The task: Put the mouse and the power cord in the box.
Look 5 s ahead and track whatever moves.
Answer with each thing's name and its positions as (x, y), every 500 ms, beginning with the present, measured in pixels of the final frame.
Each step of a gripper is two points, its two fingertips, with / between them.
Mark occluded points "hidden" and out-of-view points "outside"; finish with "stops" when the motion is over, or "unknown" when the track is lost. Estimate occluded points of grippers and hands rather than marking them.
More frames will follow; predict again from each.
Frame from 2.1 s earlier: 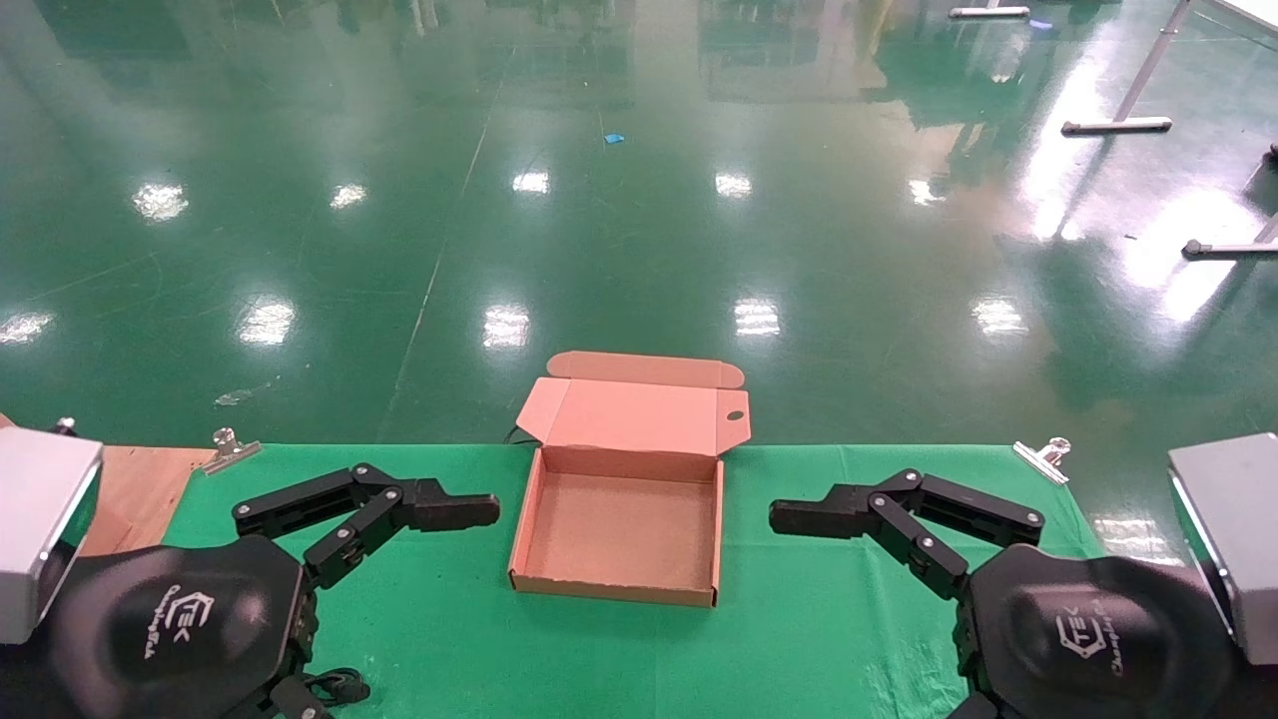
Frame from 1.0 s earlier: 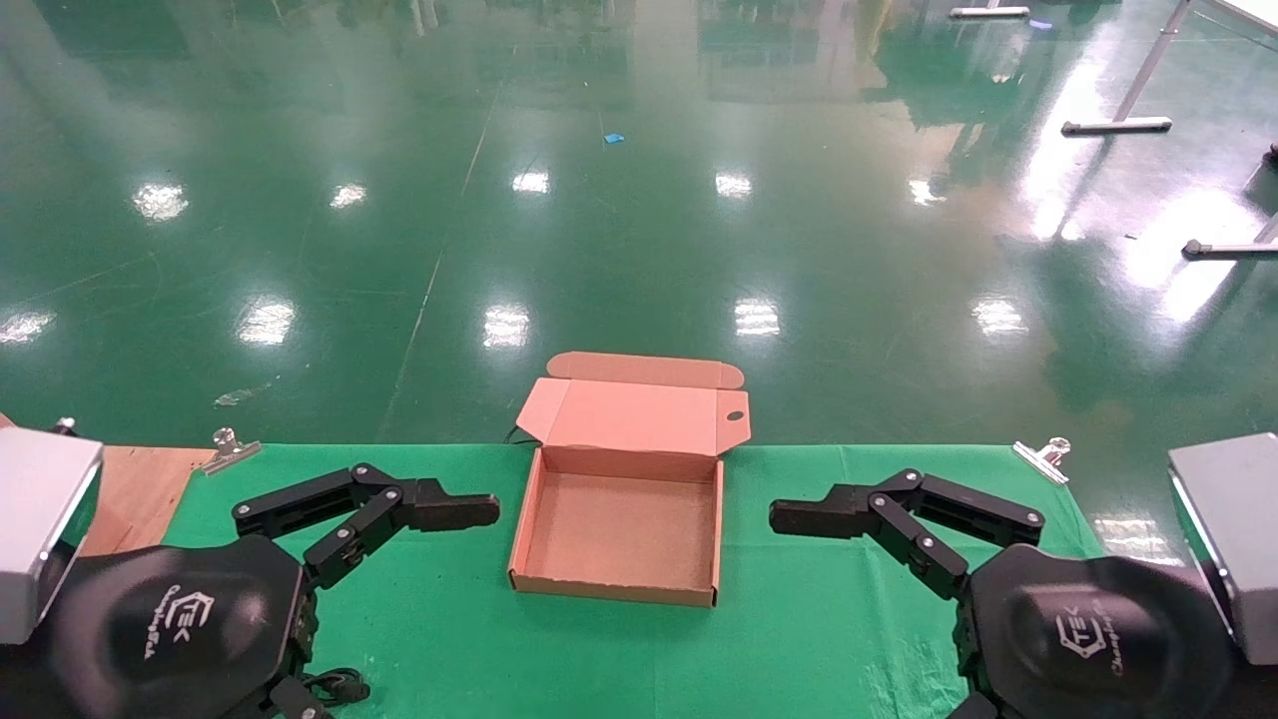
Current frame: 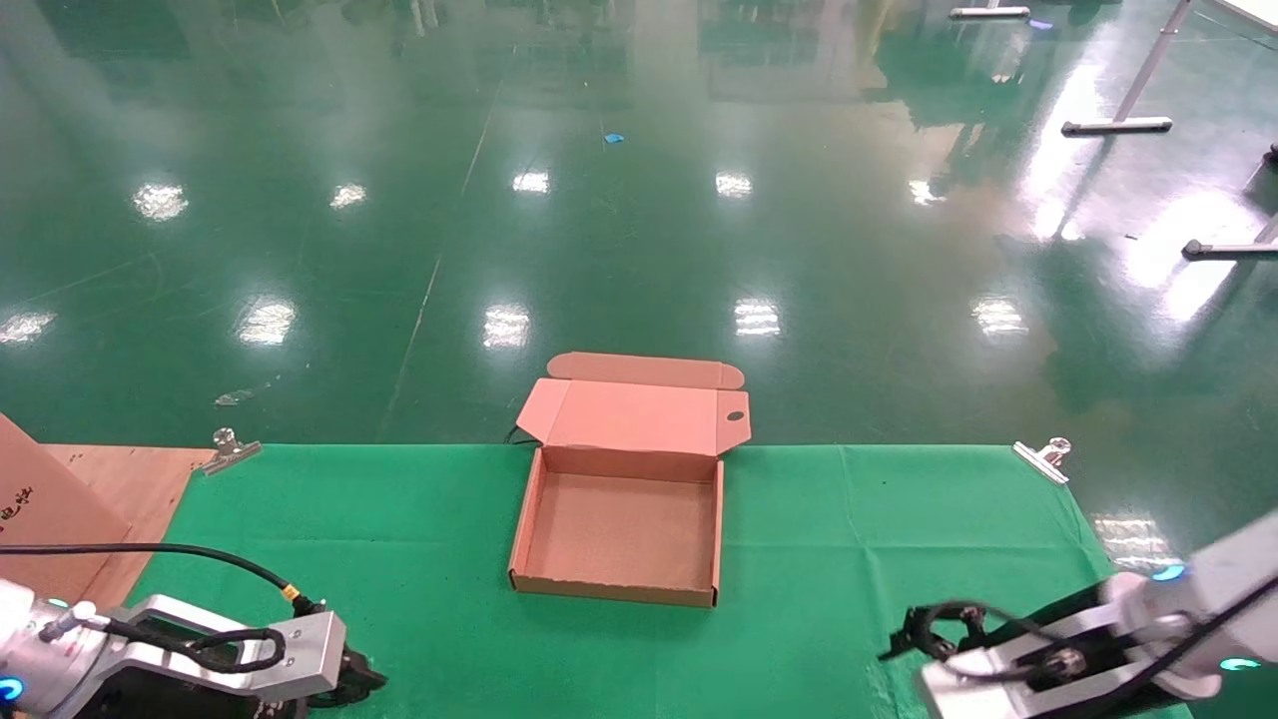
black bundled power cord: (286, 689) (282, 687) (277, 685) (276, 685) (276, 685) (276, 685) (274, 693) (282, 695) (296, 631) (374, 518) (505, 412)
black wired mouse: (1094, 697) (1094, 697) (1094, 697) (1094, 697) (1094, 697) (1094, 697) (1094, 697) (1094, 697) (1058, 687) (934, 619) (741, 491)
robot's left gripper: outside/(385, 690) outside/(298, 680) outside/(281, 659) outside/(239, 658) outside/(237, 656) outside/(239, 672) outside/(232, 696) outside/(236, 702) (252, 659)/(255, 642) (355, 536)/(359, 521) (462, 432)/(466, 416)
robot's right gripper: outside/(887, 696) outside/(935, 710) outside outside outside outside outside outside outside/(952, 716) (895, 616)/(891, 609) (757, 468)/(754, 461)

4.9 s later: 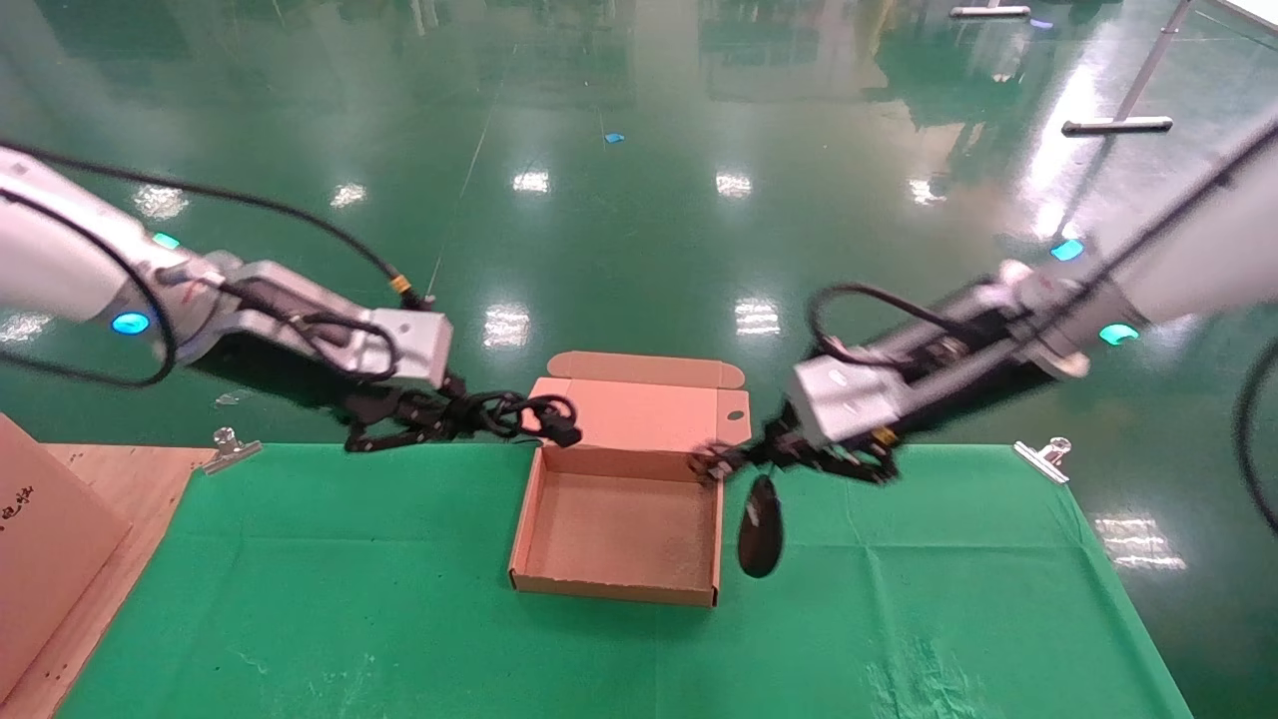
black bundled power cord: (495, 415) (543, 407) (592, 449) (629, 528) (627, 541) stops
black wired mouse: (755, 513) (706, 429) (736, 467) (771, 532) (763, 533) (702, 516) (657, 496) (637, 488) (641, 496) (646, 504) (649, 507)
robot's left gripper: (448, 447)/(452, 431) (496, 419)/(501, 404) (559, 426)/(562, 413) (602, 503)/(604, 490) (606, 506)/(610, 488) (584, 501)/(587, 459) (463, 526)/(459, 454) (398, 536)/(387, 456) (393, 534)/(381, 454) (408, 531)/(394, 451) (455, 525)/(433, 438)
robot's right gripper: (782, 493)/(778, 486) (714, 430)/(711, 423) (727, 447)/(725, 440) (762, 486)/(759, 479) (753, 491)/(750, 484) (713, 487)/(710, 480) (647, 457)/(644, 451) (639, 513)/(637, 507) (647, 541)/(644, 533) (646, 564)/(639, 538) (624, 626)/(625, 560)

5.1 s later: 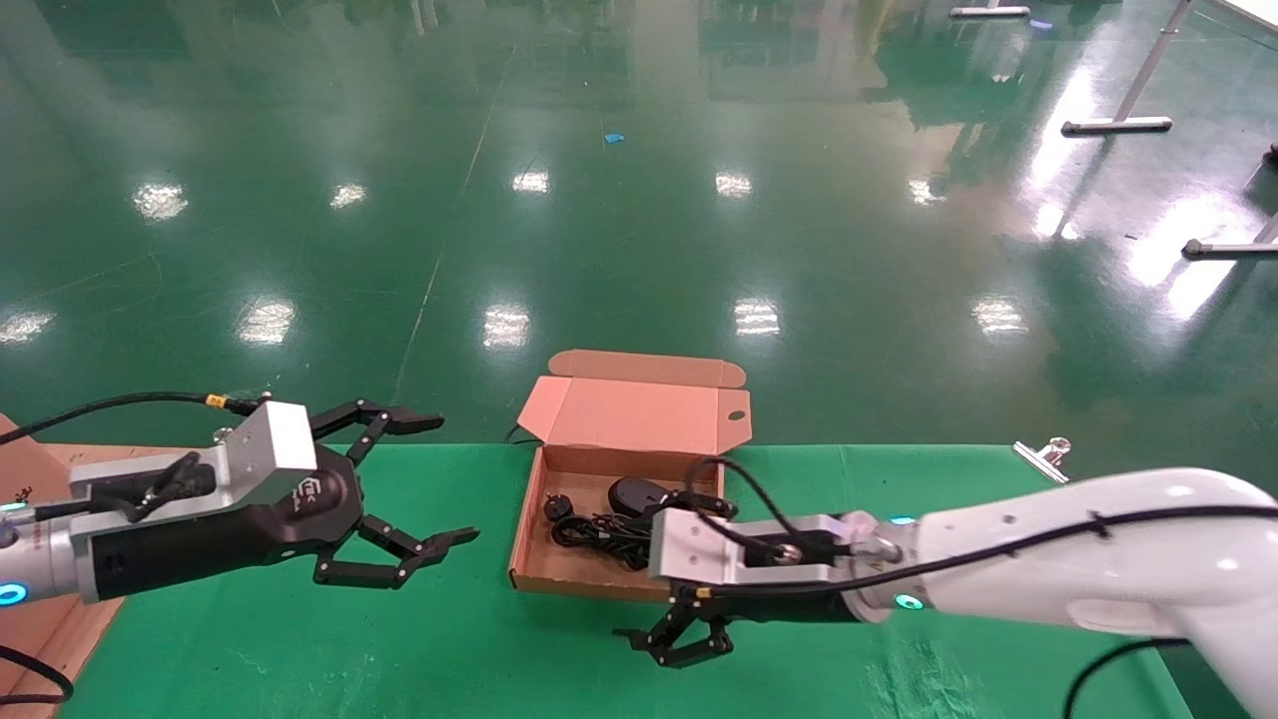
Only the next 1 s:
robot's left gripper: (462, 525)/(440, 436) (486, 540)/(463, 435) (488, 608)/(475, 470)
robot's right gripper: (621, 632)/(625, 560) (631, 645)/(651, 543) (696, 670)/(715, 536)

